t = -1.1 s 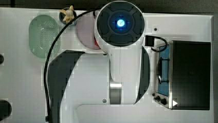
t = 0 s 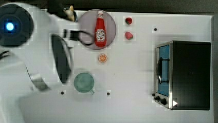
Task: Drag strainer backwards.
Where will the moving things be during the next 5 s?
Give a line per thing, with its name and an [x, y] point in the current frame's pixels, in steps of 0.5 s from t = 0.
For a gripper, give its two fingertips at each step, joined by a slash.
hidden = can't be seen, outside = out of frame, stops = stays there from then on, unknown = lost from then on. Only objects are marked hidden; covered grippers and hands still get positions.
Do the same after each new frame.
green oval strainer: [44, 36] [44, 36] [44, 36] [44, 37] [45, 40] [44, 47] [44, 55] [45, 63] [44, 71] [44, 79] [43, 87]
gripper: [65, 41]/[50, 22] [45, 56]/[40, 41] [37, 53]/[37, 38] [47, 53]/[49, 40] [48, 56]/[50, 43] [45, 64]/[47, 50] [45, 74]/[47, 60] [43, 80]/[44, 66] [41, 89]/[42, 75] [41, 99]/[42, 85] [40, 106]/[41, 92]

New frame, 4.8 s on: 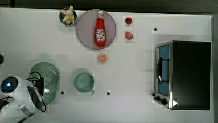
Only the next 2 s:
green oval strainer: [44, 83] [43, 91] [43, 93] [43, 95] [43, 96]
gripper: [39, 103]/[40, 88] [40, 111]/[41, 96] [35, 113]/[35, 98] [23, 88]/[21, 70] [85, 53]/[77, 30]

